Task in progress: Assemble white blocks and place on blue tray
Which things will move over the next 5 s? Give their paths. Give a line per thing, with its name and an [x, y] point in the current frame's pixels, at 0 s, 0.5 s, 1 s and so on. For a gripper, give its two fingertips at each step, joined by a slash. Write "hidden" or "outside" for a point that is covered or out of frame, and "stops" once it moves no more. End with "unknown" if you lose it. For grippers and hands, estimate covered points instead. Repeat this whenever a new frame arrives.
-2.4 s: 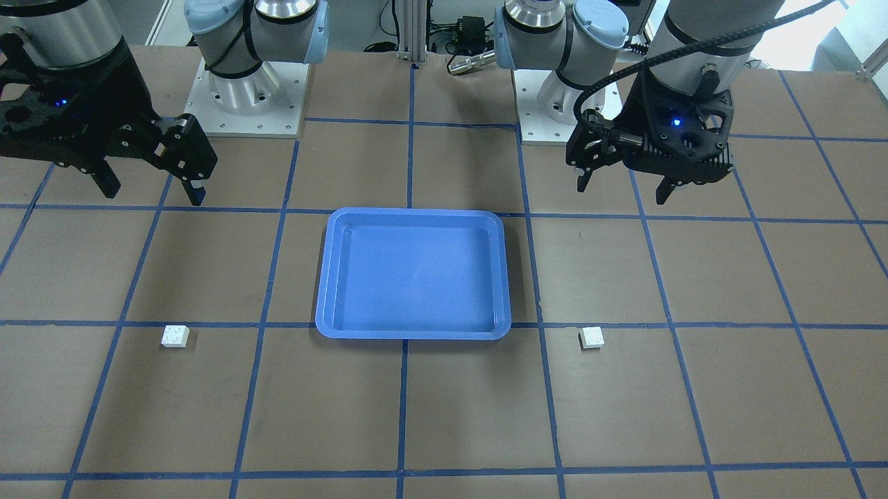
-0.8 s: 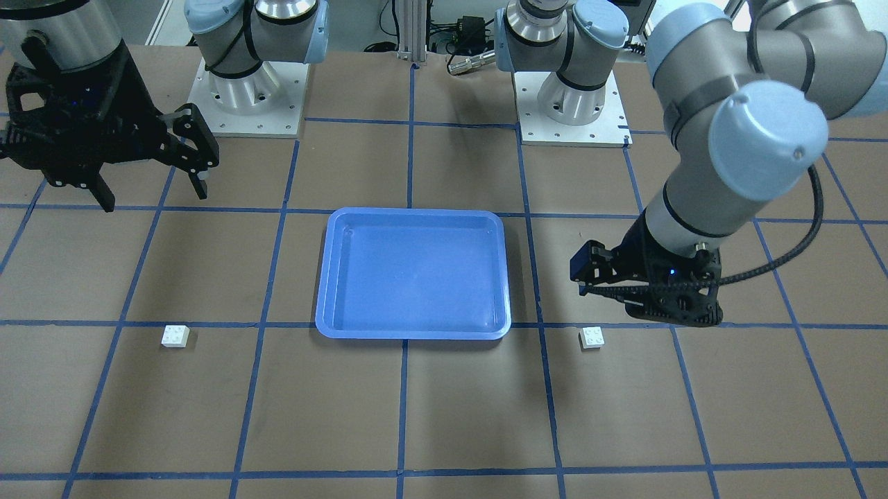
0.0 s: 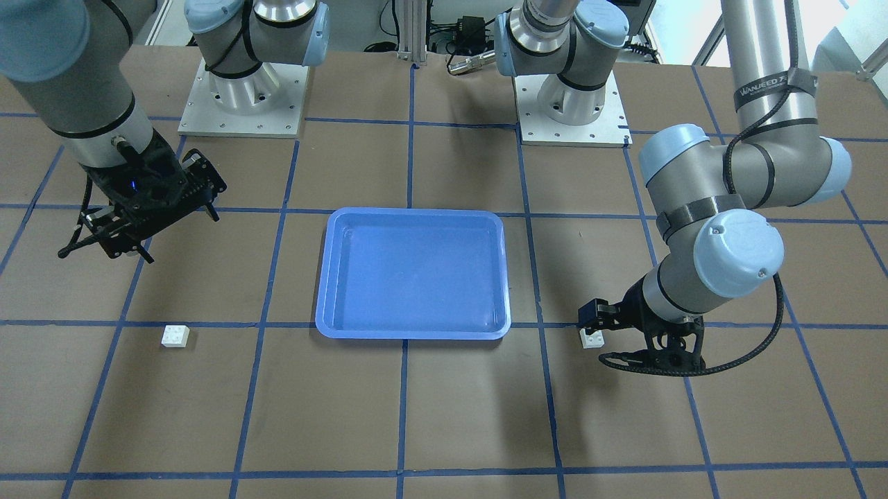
small white block: [175, 335] [175, 335] [175, 335] [175, 335] [175, 335] [175, 335] [172, 333] [170, 327] [181, 317] [218, 305] [257, 293]
small white block: [591, 337] [591, 337] [591, 337] [591, 337] [586, 337] [570, 338] hidden hidden hidden hidden hidden
robot's left gripper: [642, 333]/[589, 329] [629, 333]/[579, 330] [621, 336]/[574, 334] [616, 337]/[572, 336] [600, 339]/[581, 339] [589, 341]/[570, 340] [529, 326]/[510, 326] [456, 285]/[437, 285] [426, 269]/[408, 269] stops
robot's right gripper: [212, 220]/[153, 257] [184, 251]/[145, 299] [159, 281]/[133, 332] [162, 292]/[144, 341] [177, 296]/[162, 344] [182, 306]/[168, 353] [182, 318]/[174, 346] [170, 322]/[163, 341] [185, 311]/[178, 330] [222, 298]/[216, 317] [264, 286]/[259, 305]

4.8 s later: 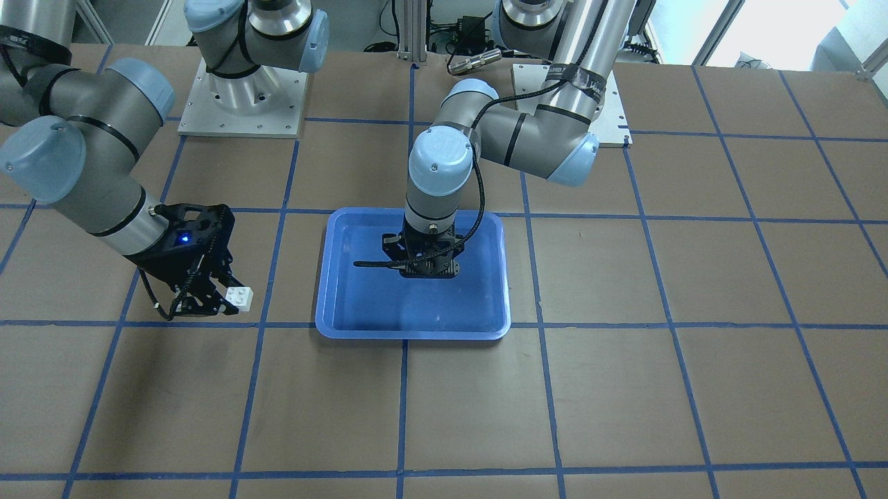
small white block: [239, 298] [280, 287] [320, 280] [359, 279] [387, 279] [394, 279] [399, 279] [401, 279] [404, 278] stops
robot's left gripper: [428, 268]/[410, 268] [447, 272]/[418, 272] [467, 278]/[426, 279] [493, 279]/[449, 279] [474, 275]/[457, 274] [452, 270]/[452, 270] [445, 271]/[445, 271] stops
robot's right gripper: [242, 292]/[236, 311] [291, 280]/[287, 299] [318, 271]/[315, 290] [362, 266]/[360, 283] [390, 272]/[388, 288] [396, 272]/[395, 289] [401, 275]/[400, 291] [403, 274]/[402, 290] stops

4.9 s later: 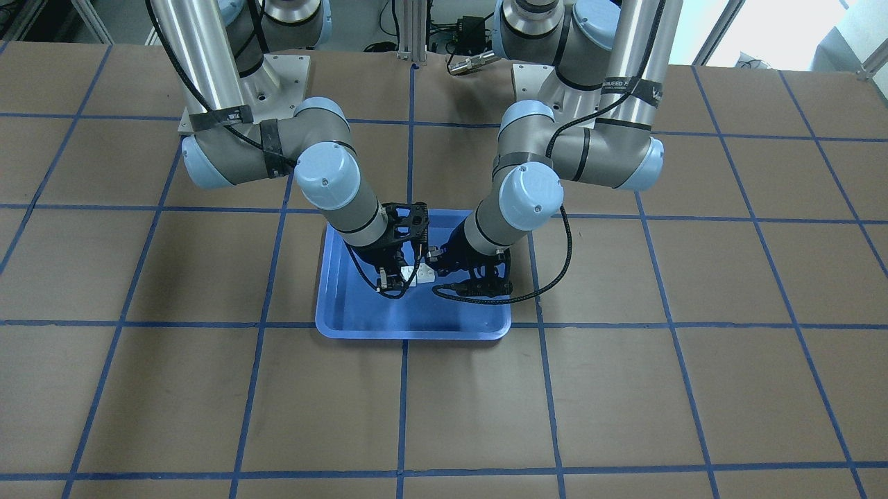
robot's left gripper: [440, 272]/[440, 272] [440, 272]/[440, 272] [440, 272]/[440, 272] [440, 272]/[440, 272] [440, 271]/[440, 271] [436, 270]/[436, 270] [434, 270]/[434, 270] [450, 283]/[449, 283] [520, 265]/[520, 265] [603, 214]/[594, 213] [659, 185]/[595, 183]
robot's right gripper: [406, 269]/[405, 285] [407, 266]/[407, 282] [406, 263]/[405, 284] [403, 250]/[401, 292] [381, 232]/[373, 281] [330, 199]/[312, 257] [301, 156]/[263, 214] [279, 162]/[214, 204] [242, 165]/[164, 197] [221, 174]/[137, 202] [203, 185]/[115, 199]

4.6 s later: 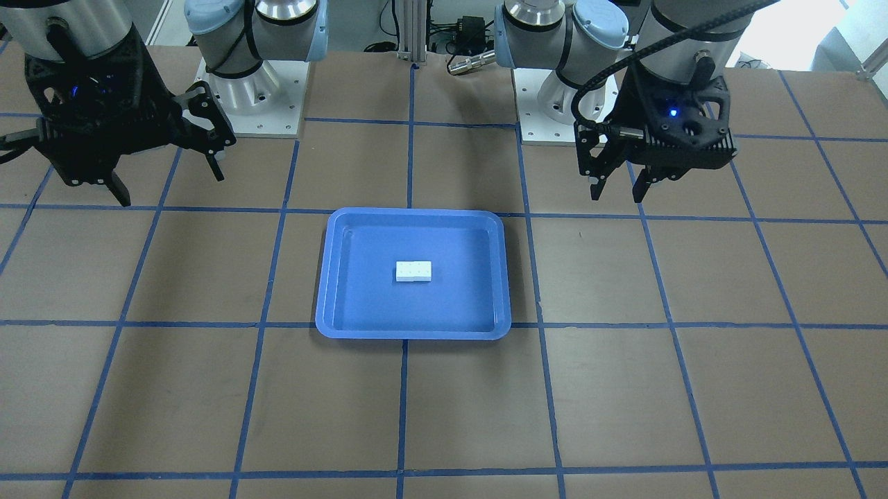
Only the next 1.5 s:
robot's left gripper: [626, 201]/[597, 199] [667, 178]/[593, 175] [669, 179]/[596, 176] [675, 177]/[603, 175]
robot's right gripper: [218, 176]/[133, 200] [196, 188]/[107, 199] [186, 196]/[96, 199] [184, 197]/[95, 199]

